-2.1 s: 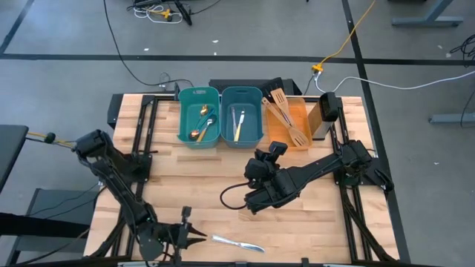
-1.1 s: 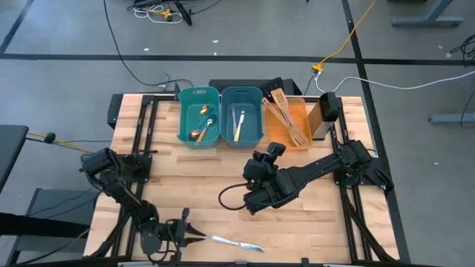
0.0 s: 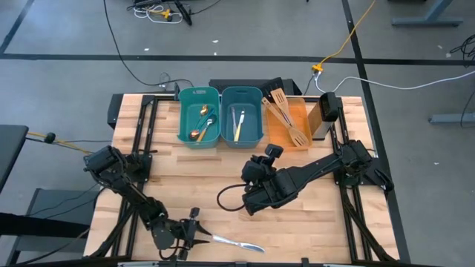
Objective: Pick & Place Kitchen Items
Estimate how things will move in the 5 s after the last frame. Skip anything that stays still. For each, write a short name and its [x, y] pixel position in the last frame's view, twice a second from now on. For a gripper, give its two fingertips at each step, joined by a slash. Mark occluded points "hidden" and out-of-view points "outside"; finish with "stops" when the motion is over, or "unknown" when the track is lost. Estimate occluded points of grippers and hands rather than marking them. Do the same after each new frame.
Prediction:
robot's left gripper: [211, 236]/[210, 242] [213, 232]/[211, 242] [220, 235]/[218, 246] [223, 234]/[221, 244] [224, 234]/[222, 244] stops
robot's right gripper: [252, 157]/[253, 155] [251, 163]/[252, 161] [250, 168]/[252, 166] [250, 168]/[251, 166] [249, 168]/[250, 166] [249, 168]/[250, 166] [249, 169]/[250, 167] [248, 202]/[248, 200] [250, 231]/[250, 229] [255, 251]/[255, 248] [255, 259]/[255, 256]

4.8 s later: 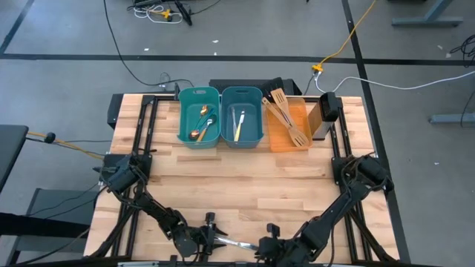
robot's right gripper: [254, 257]/[254, 254] [255, 259]/[255, 257] [255, 256]/[255, 253] [253, 253]/[253, 246] [254, 247]/[255, 238] [253, 247]/[254, 238] [253, 248]/[254, 239] [254, 247]/[255, 238] stops

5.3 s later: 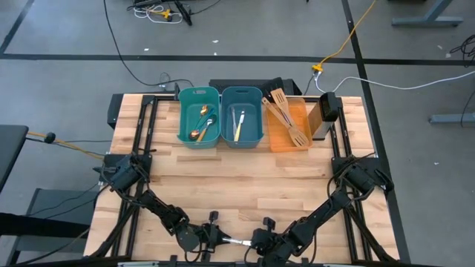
silver table knife: [243, 243] [243, 243] [243, 234] [240, 211] [243, 178] [244, 149] [244, 123] [244, 106] [246, 103] [245, 105] [244, 110]
robot's left gripper: [231, 240]/[230, 244] [232, 239]/[230, 248] [224, 243]/[223, 250] [222, 243]/[221, 251] [223, 242]/[222, 250] [223, 238]/[223, 245] [223, 234]/[223, 241] [223, 231]/[223, 239] stops
robot's right gripper: [253, 245]/[254, 241] [253, 245]/[254, 241] [252, 237]/[253, 233] [248, 217]/[249, 213] [254, 187]/[255, 183] [256, 157]/[258, 153] [254, 135]/[257, 132] [252, 120]/[255, 118] [250, 116]/[253, 115] [248, 117]/[251, 116] [247, 122]/[250, 121]

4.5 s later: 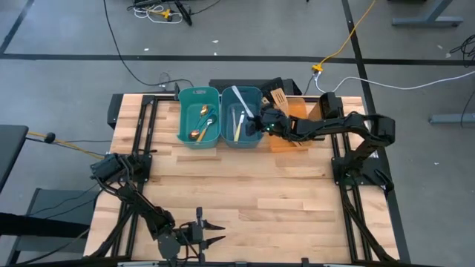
silver table knife: [245, 105] [244, 110] [242, 121] [244, 124] stops
robot's left gripper: [225, 230]/[226, 237] [225, 230]/[226, 237] [225, 230]/[226, 237] [225, 230]/[226, 237] [226, 217]/[228, 224] [230, 212]/[232, 219] [228, 185]/[230, 192] [209, 169]/[210, 175] [205, 154]/[207, 160] [199, 151]/[201, 156] [192, 146]/[193, 152]
robot's right gripper: [248, 117]/[251, 116] [247, 122]/[250, 121] [246, 123]/[251, 121] [239, 122]/[247, 118] [237, 118]/[242, 112] [241, 134]/[241, 124] [246, 153]/[246, 141] [253, 170]/[252, 157] [276, 171]/[275, 158] [287, 168]/[286, 156] [292, 166]/[292, 154]

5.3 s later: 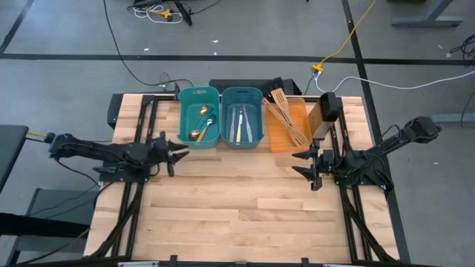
robot's left gripper: [189, 147]/[191, 152] [177, 146]/[177, 151] [186, 154]/[186, 160] stops

